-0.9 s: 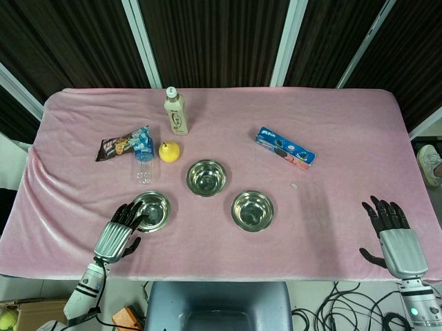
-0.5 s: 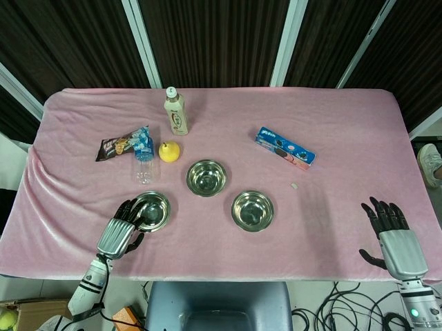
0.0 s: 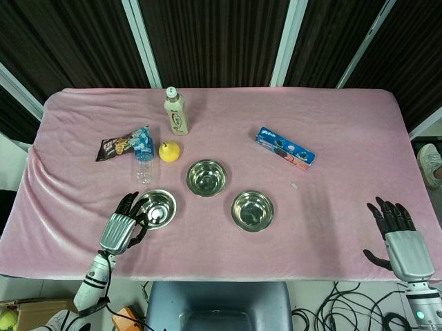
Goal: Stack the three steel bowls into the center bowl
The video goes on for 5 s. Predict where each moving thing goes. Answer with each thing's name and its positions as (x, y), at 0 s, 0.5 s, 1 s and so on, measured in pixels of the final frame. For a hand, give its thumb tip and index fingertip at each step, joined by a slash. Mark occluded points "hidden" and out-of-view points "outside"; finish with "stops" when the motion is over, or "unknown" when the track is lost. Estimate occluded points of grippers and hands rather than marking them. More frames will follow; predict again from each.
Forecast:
steel bowl: (155, 209) (171, 183) (199, 175) (207, 179) stops
steel bowl: (252, 211) (252, 211) (252, 211) (252, 211) (252, 211) (252, 211) (251, 210) (242, 203) (220, 182) (209, 176) (206, 179)
left robot hand: (146, 221)/(147, 214) (161, 201)/(162, 193) (190, 187)/(191, 178) (183, 199)/(189, 176) (134, 215)/(137, 186) (100, 226)/(101, 193) (94, 229)/(93, 196) (92, 230)/(90, 197) (83, 229)/(80, 196) (80, 230)/(76, 196) (80, 232)/(76, 198)
right robot hand: (364, 251)/(367, 204) (367, 251)/(373, 203) (374, 251)/(383, 203) (370, 250)/(377, 203) (333, 245)/(325, 204) (292, 237)/(276, 202) (258, 228)/(244, 200) (245, 210)/(237, 197) (224, 187)/(215, 174) (212, 183)/(204, 169) (232, 202)/(215, 179)

